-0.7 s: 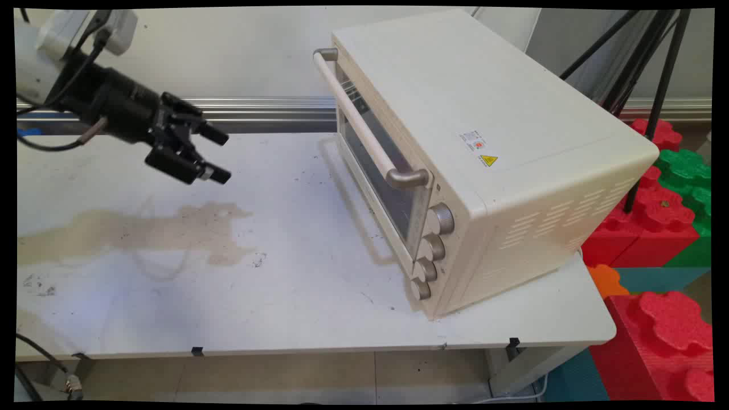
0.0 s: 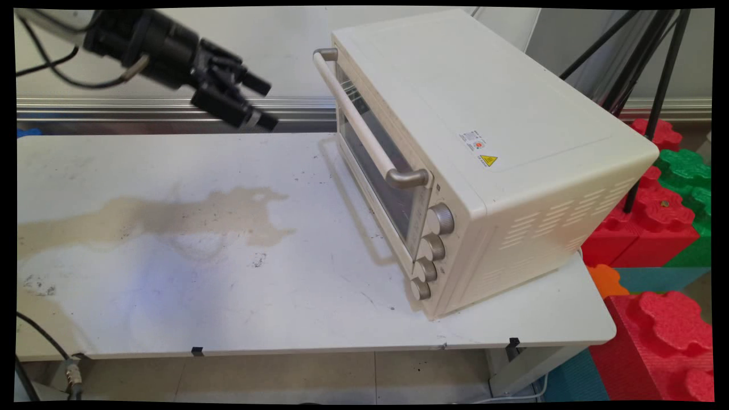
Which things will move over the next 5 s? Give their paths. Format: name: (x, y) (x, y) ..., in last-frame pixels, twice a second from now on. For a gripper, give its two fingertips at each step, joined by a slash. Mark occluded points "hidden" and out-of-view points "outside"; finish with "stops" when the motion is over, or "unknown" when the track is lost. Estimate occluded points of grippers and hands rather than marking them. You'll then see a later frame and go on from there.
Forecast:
glass oven door with handle: (374, 154) (374, 154) (374, 154) (374, 154) (374, 154) (373, 154) (365, 158) (350, 167) (338, 178) (328, 190) (317, 202)
black robot gripper: (269, 90)/(275, 124) (309, 66)/(316, 91) (335, 65)/(343, 82) (350, 81)/(356, 91) (357, 99)/(365, 104) (361, 115)/(372, 117) (351, 129)/(362, 130) (324, 150)/(335, 150) (302, 174)/(313, 172) (285, 197)/(295, 195) (268, 219)/(277, 218)

